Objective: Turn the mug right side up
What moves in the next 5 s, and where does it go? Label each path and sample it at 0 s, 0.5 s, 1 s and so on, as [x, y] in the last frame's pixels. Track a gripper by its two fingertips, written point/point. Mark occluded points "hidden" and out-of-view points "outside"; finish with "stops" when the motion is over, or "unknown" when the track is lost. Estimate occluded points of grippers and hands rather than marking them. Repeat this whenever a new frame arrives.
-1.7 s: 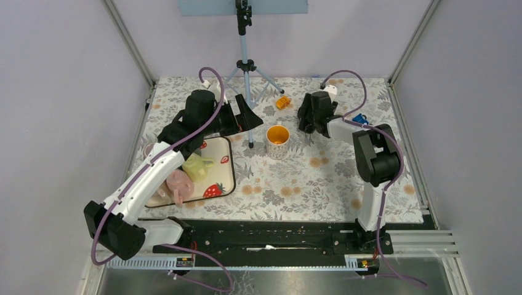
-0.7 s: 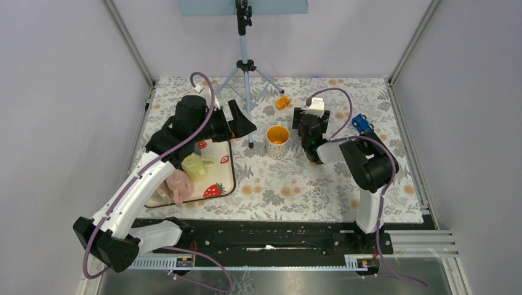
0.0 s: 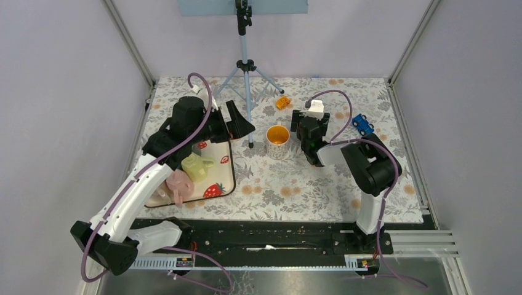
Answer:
left gripper: [254, 129]/[232, 101] [254, 130]/[231, 103] [254, 132]/[230, 104] [252, 133]/[229, 106] [251, 134]/[227, 107] [251, 134]/[227, 107] [253, 132]/[229, 105] [247, 133]/[227, 107] [232, 139]/[217, 117] [212, 145]/[203, 130] [202, 148]/[194, 142]
right gripper: [294, 111]/[329, 114] [294, 113]/[329, 116] [293, 114]/[329, 118] [293, 115]/[330, 119] [294, 116]/[330, 119] [292, 113]/[329, 116] [293, 110]/[329, 114] [291, 114]/[310, 100] [289, 119]/[297, 91] [286, 123]/[297, 96] [283, 125]/[296, 100]

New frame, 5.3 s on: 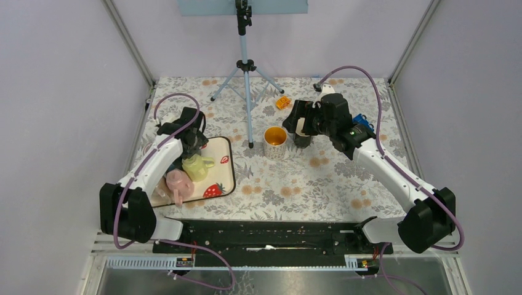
yellow mug: [196, 166] [202, 164] [211, 161] [211, 161] [211, 162] [211, 163] [210, 164] [209, 165] [208, 166] stops
left gripper: [203, 149]/[191, 153] [210, 148]/[195, 156] [221, 146]/[203, 151] [220, 148]/[202, 155] [218, 157]/[202, 167] [218, 162]/[201, 175] [219, 163]/[199, 179] [220, 163]/[200, 181] [220, 163]/[205, 179] stops

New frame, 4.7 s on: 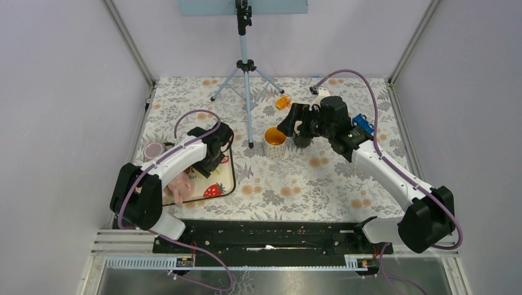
yellow mug: [206, 167] [205, 167] [204, 167] [204, 166] [209, 160] [217, 150] [226, 132] [235, 113] [241, 105] [244, 102] [246, 101]
left gripper: [220, 162]/[206, 177] [219, 163]/[206, 177] [219, 162]/[207, 176] [219, 161]/[208, 173] [222, 161]/[213, 170] [226, 153]/[219, 161] [233, 140]/[228, 145] [243, 126]/[239, 129] [248, 121]/[244, 123] [251, 119]/[247, 121] [253, 118]/[249, 119]
right gripper: [277, 128]/[293, 103] [277, 129]/[293, 105] [277, 130]/[293, 105] [277, 130]/[293, 105] [277, 132]/[293, 107] [271, 134]/[292, 108] [263, 135]/[289, 108] [255, 133]/[286, 104] [251, 130]/[283, 101] [250, 127]/[283, 98] [249, 125]/[282, 97]

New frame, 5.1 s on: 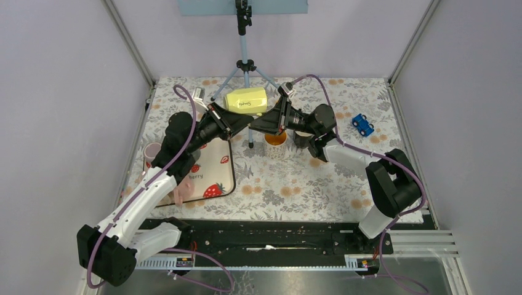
yellow mug: [246, 101] [245, 101] [246, 101] [249, 100] [260, 100] [302, 95] [332, 91] [331, 100] [329, 108] [328, 113] [327, 114]
left gripper: [254, 118]/[249, 118] [255, 117]/[229, 107] [257, 116]/[218, 98] [259, 115]/[220, 94] [260, 111]/[224, 87] [262, 117]/[231, 91] [263, 124]/[236, 96] [262, 126]/[236, 98] stops
right gripper: [249, 125]/[282, 97] [248, 125]/[281, 98] [248, 125]/[277, 101] [250, 123]/[271, 108] [257, 122]/[270, 113] [295, 116]/[302, 111] [324, 110]/[330, 110] [323, 117]/[329, 118] [322, 122]/[329, 124] [321, 126]/[328, 127] [320, 127]/[328, 128]

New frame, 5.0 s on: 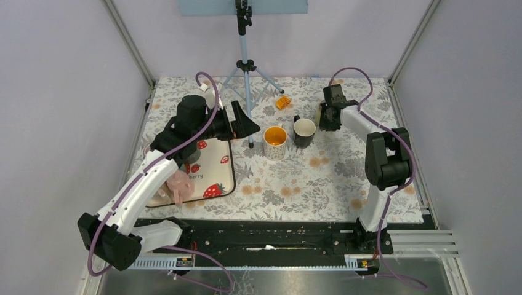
pink mug: [180, 185] [180, 185] [180, 185] [180, 185] [180, 185] [180, 185] [180, 185] [181, 185] [187, 183] [193, 179] [195, 178]
left gripper: [260, 129]/[236, 101] [260, 130]/[236, 102] [260, 131]/[236, 103] [254, 135]/[234, 107] [236, 144]/[218, 117] [213, 157]/[201, 135] [201, 166]/[195, 148] [194, 169]/[189, 158] [199, 166]/[187, 174] [210, 167]/[192, 183] [215, 174]/[189, 191]
right gripper: [320, 127]/[329, 129] [319, 126]/[325, 117] [318, 125]/[322, 104] [318, 120]/[323, 93] [319, 116]/[327, 87] [317, 115]/[327, 87] [314, 114]/[326, 87] stops

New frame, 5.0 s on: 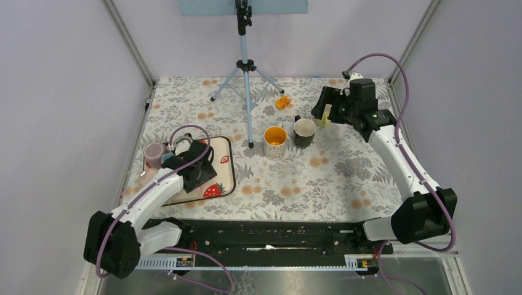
pink mug: [195, 178] [195, 177] [195, 176] [195, 174] [197, 170] [204, 158] [218, 135] [234, 110] [245, 96] [251, 92] [255, 92]
left gripper: [215, 174]/[189, 192] [213, 176]/[191, 189] [211, 177]/[193, 188] [209, 178]/[196, 187] [210, 173]/[199, 182] [213, 163]/[204, 170] [223, 145]/[218, 150] [239, 124]/[235, 128] [250, 111]/[246, 114] [256, 108]/[252, 111] [260, 108]/[256, 110]
right gripper: [311, 113]/[324, 86] [311, 113]/[324, 86] [311, 113]/[324, 86] [311, 113]/[324, 86] [310, 113]/[324, 86] [308, 112]/[323, 85] [298, 111]/[320, 85] [279, 118]/[308, 90] [265, 120]/[298, 90] [257, 120]/[291, 90] [253, 118]/[287, 91]

